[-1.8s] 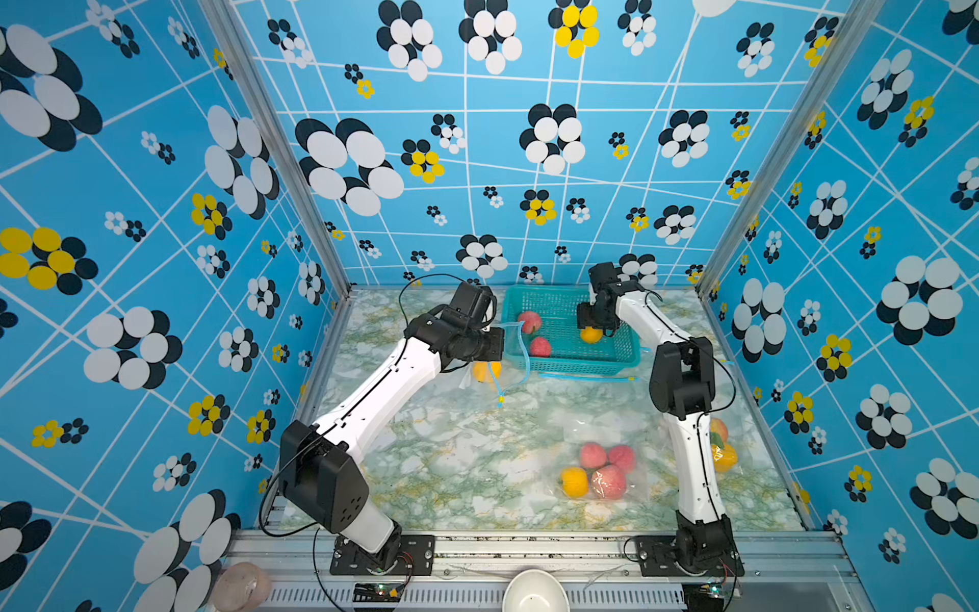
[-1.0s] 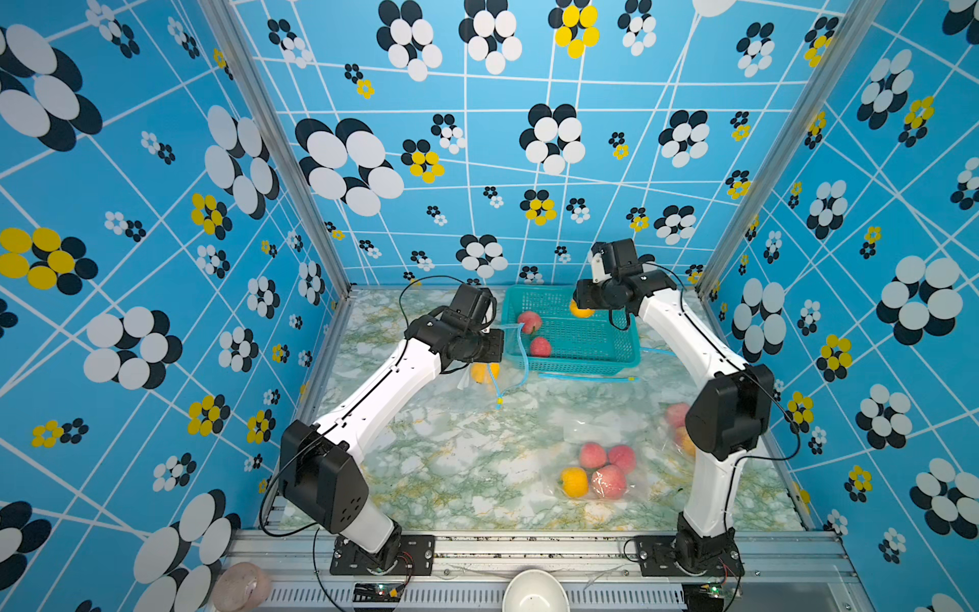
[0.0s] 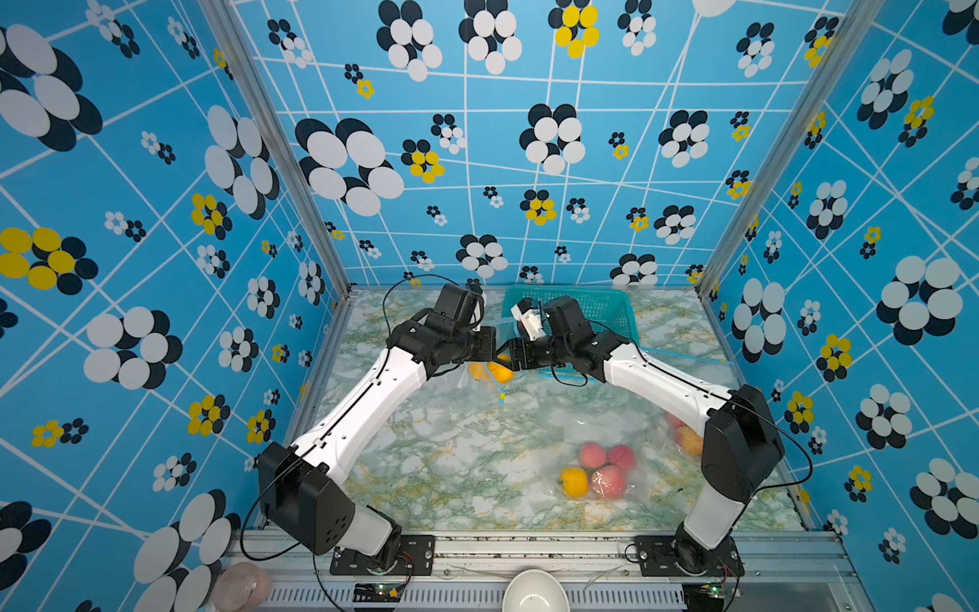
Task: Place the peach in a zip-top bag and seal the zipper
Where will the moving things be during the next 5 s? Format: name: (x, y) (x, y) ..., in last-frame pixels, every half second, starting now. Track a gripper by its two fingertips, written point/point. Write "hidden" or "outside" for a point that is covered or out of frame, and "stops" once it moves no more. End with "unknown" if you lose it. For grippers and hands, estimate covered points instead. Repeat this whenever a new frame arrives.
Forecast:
yellow-orange peach: (502, 369) (505, 364) (500, 370) (491, 375) (488, 374) (481, 374) (475, 375) (475, 375) stops
yellow fruit: (479, 369) (480, 370) (476, 372) (471, 376) (468, 385) (459, 387) (453, 386) stops
pink peach: hidden (540, 347) hidden hidden hidden hidden (541, 341) (544, 325) (546, 309) (509, 355) (491, 375)
robot's right gripper: (493, 357)/(510, 355) (514, 333)/(531, 333) (519, 345)/(530, 342) (510, 369)/(520, 365) (482, 361)/(496, 355) (528, 312)/(546, 312) (531, 327)/(555, 326) (533, 348)/(552, 347) (536, 307)/(555, 307) (489, 364)/(504, 361) (493, 344)/(513, 343)

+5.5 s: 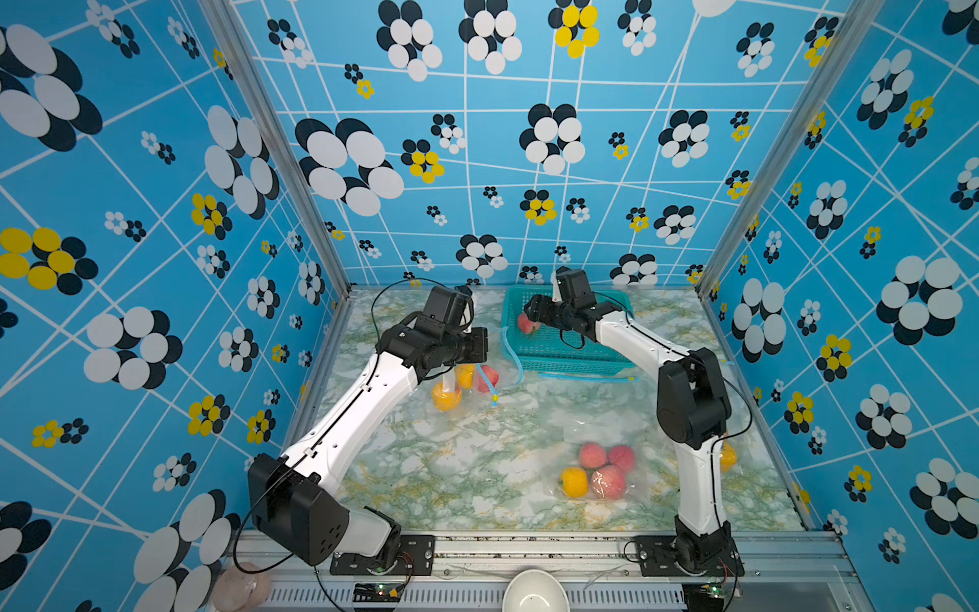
clear zip-top bag: (465, 373) (465, 373) (465, 373) (465, 373) (464, 373) (463, 374) (461, 374) (460, 372) (463, 367) (465, 360) (467, 349)
pink peach: (485, 378) (485, 379) (484, 381) (483, 381) (482, 381) (478, 382) (469, 387) (464, 391) (469, 389) (469, 381) (466, 374)
pink peach: (528, 321) (529, 320) (524, 319) (525, 318) (535, 308) (495, 362) (478, 376) (470, 380) (473, 371) (470, 362) (470, 358)
robot's left gripper: (483, 346)/(484, 346) (483, 348)/(484, 348) (483, 348)/(483, 348) (482, 349)/(483, 349) (482, 350)/(483, 350) (482, 346)/(482, 346) (478, 339)/(479, 339) (479, 336)/(480, 336) (483, 334)/(484, 334) (485, 333)/(489, 333) (472, 319)/(491, 321)
robot's right gripper: (526, 308)/(547, 314) (523, 317)/(543, 327) (521, 309)/(535, 320) (522, 311)/(533, 319) (536, 288)/(547, 295) (485, 360)/(498, 361) (467, 349)/(485, 352) (510, 348)/(529, 347) (511, 352)/(516, 352) (494, 330)/(494, 330) (508, 313)/(508, 314)

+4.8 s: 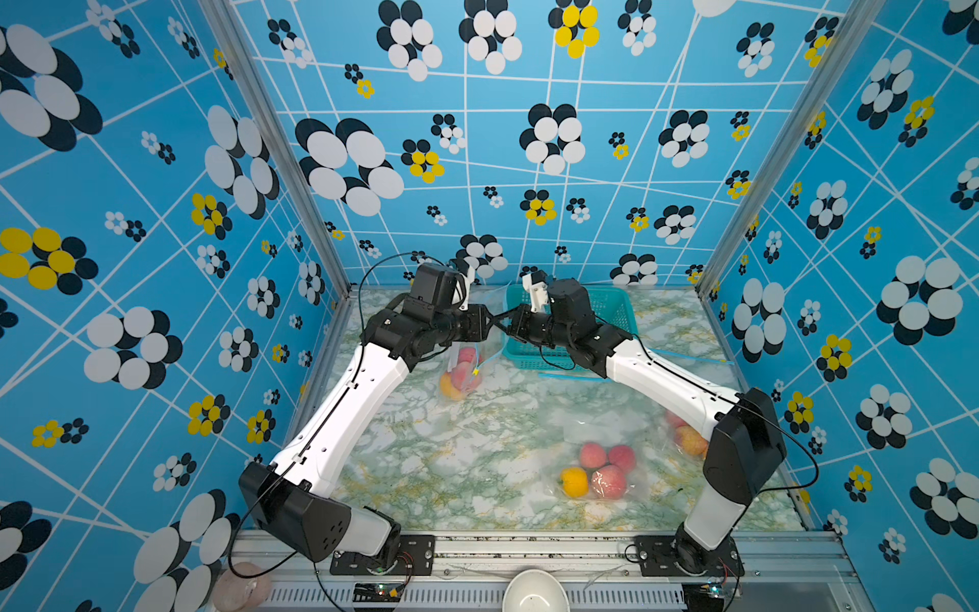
clear zip-top bag: (463, 353) (471, 342) (477, 334) (476, 332) (476, 332) (476, 333) (489, 346) (498, 353) (508, 364) (511, 372) (509, 376)
yellow-orange peach: (457, 378) (458, 371) (459, 366) (457, 364) (457, 364) (459, 362) (485, 401) (482, 402) (491, 409) stops
yellow fruit: (453, 386) (454, 380) (454, 375) (453, 372) (453, 371) (456, 368) (491, 396) (489, 402) (498, 409) stops
pink peach: (463, 376) (469, 371) (473, 367) (470, 364) (469, 362) (470, 356) (496, 372) (497, 379) (507, 389) (514, 394) (515, 395)
pink peach: (467, 358) (475, 357) (480, 355) (479, 338) (476, 338) hidden (496, 366) (501, 373) (513, 384) (521, 390) (522, 390)
robot's left gripper: (477, 320)/(493, 320) (478, 327)/(495, 334) (476, 362)/(488, 369) (471, 355)/(479, 358) (474, 351)/(481, 355) (480, 347)/(480, 347) (475, 331)/(475, 331) (481, 339)/(481, 339) (500, 356)/(500, 356) (511, 365)/(511, 365) (510, 370)/(510, 370)
robot's right gripper: (493, 319)/(493, 320) (510, 309)/(510, 310) (509, 302)/(509, 302) (508, 301)/(508, 301) (507, 300)/(507, 300) (507, 300)/(507, 300) (511, 273)/(524, 280) (529, 274)/(543, 273) (542, 343)/(549, 323) (519, 377)/(518, 349) (511, 374)/(510, 351)

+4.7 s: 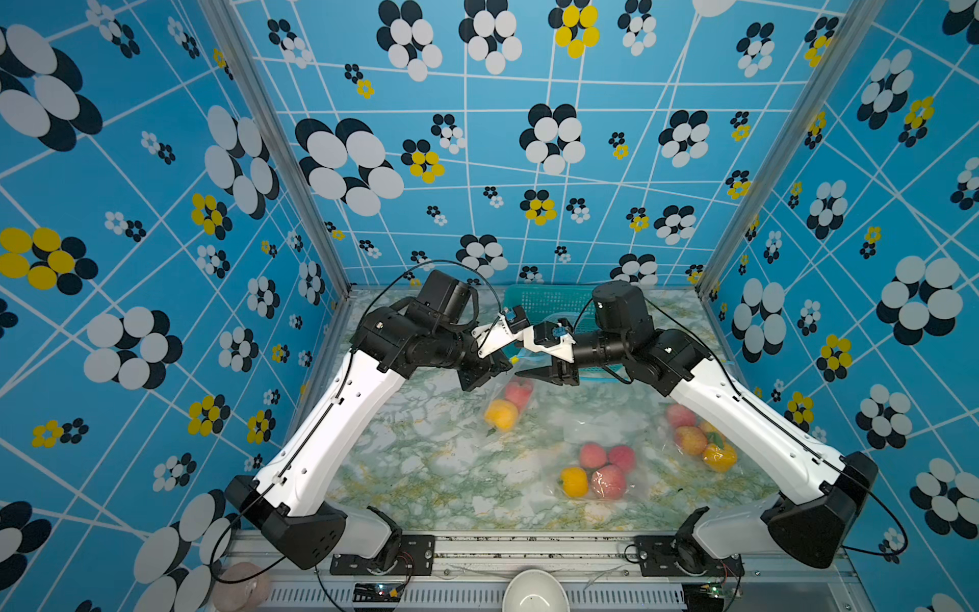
clear zip-top bag: (509, 375) (508, 376) (512, 376) (509, 374) (500, 375) (493, 379) (485, 383) (481, 388) (483, 395) (493, 410) (489, 410)
yellow-orange peach: (497, 413) (495, 409) (497, 409) (493, 403) (486, 403) (481, 421) (476, 439) (476, 449) (485, 447) (494, 465) (494, 465)
yellow fruit: (502, 415) (499, 412) (502, 412) (496, 404) (479, 399) (466, 408) (452, 418) (447, 422) (456, 418) (462, 436) (462, 436)
pink peach: (514, 395) (515, 395) (523, 397) (521, 395) (511, 397) (499, 407) (487, 416) (485, 420) (496, 415) (503, 430) (503, 430)
pink peach: (522, 390) (522, 390) (528, 390) (530, 390) (525, 396) (516, 412) (506, 427) (504, 436) (512, 438) (520, 453) (520, 453)
robot's left gripper: (511, 368)/(511, 368) (509, 369)/(509, 369) (507, 364)/(507, 364) (495, 348)/(495, 348) (448, 333)/(448, 333) (447, 332)/(447, 332) (449, 334)/(449, 334) (429, 344)/(429, 344) (432, 348)/(432, 348) (446, 371)/(446, 371) (397, 351)/(435, 351)
robot's right gripper: (516, 373)/(516, 347) (511, 371)/(509, 354) (512, 361)/(512, 357) (521, 344)/(522, 341) (547, 335)/(548, 333) (564, 327)/(566, 323) (552, 373)/(553, 368) (521, 329)/(525, 327) (520, 335)/(525, 333) (535, 364)/(541, 361) (547, 350)/(576, 344)

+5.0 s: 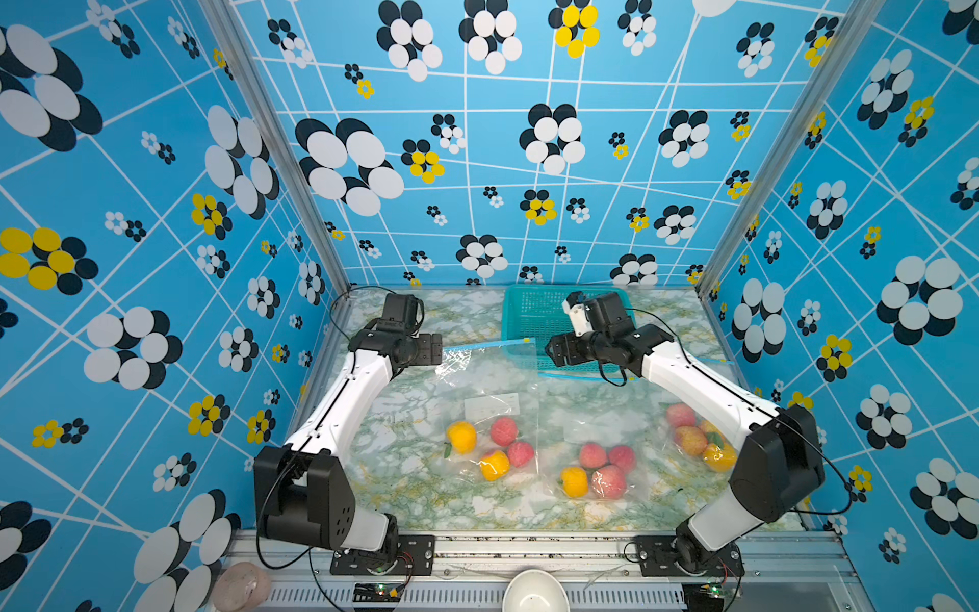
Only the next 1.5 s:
robot's left gripper: (397, 351)/(435, 351) (379, 369)/(417, 367) (390, 371)/(426, 370) (391, 368)/(426, 367)
robot's right gripper: (547, 350)/(576, 344) (632, 355)/(671, 360) (642, 370)/(679, 375) (646, 367)/(684, 375)

